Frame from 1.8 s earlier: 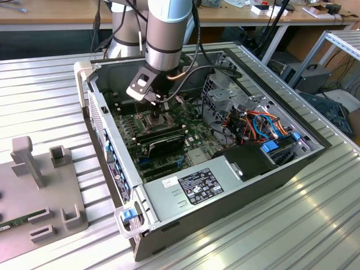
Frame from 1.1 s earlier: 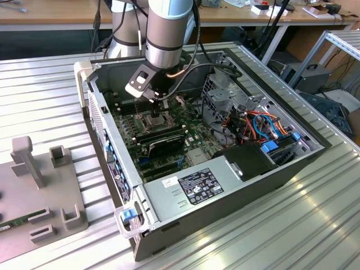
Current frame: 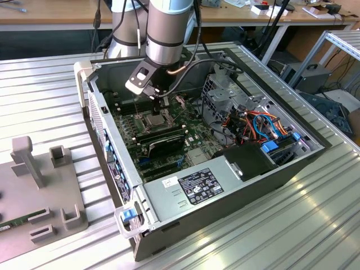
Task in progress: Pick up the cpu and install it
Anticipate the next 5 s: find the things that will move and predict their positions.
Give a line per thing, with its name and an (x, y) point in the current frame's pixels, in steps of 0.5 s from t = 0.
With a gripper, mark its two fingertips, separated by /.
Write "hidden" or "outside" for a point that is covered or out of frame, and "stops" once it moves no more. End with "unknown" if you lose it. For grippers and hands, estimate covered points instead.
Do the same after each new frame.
gripper: (156, 113)/(156, 113) (157, 108)/(157, 108) (158, 103)/(157, 103) (161, 102)/(161, 102) (169, 100)/(169, 100) (176, 99)/(176, 99) (181, 98)/(181, 98) (186, 97)/(186, 97) (188, 98)/(188, 97) (190, 98)/(190, 98) (190, 101)/(190, 100)

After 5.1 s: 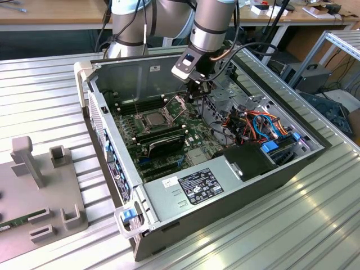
metal CPU socket retention bracket: (175, 109) (175, 109) (175, 108) (174, 108) (172, 108) (167, 108) (158, 115) (155, 118) stops
gripper: (190, 101)/(189, 101) (189, 101)/(189, 101) (187, 101)/(187, 101) (187, 101)/(186, 101) (183, 102)/(183, 102) (177, 103)/(177, 103) (168, 105)/(168, 105) (165, 106)/(165, 106) (164, 106)/(164, 106) (162, 107)/(162, 107) (160, 109)/(160, 108)

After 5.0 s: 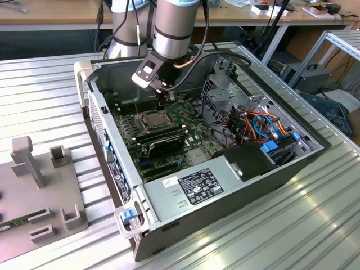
gripper: (160, 109)/(160, 108) (156, 110)/(156, 110) (153, 114)/(153, 114) (151, 117)/(151, 117) (150, 119)/(150, 119) stops

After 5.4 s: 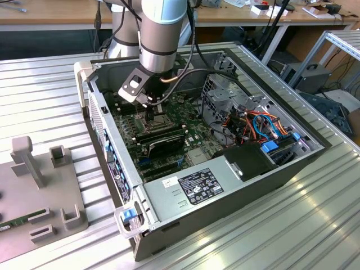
gripper: (150, 119)/(150, 119) (150, 117)/(150, 117) (151, 117)/(151, 116) (156, 116)/(156, 115) stops

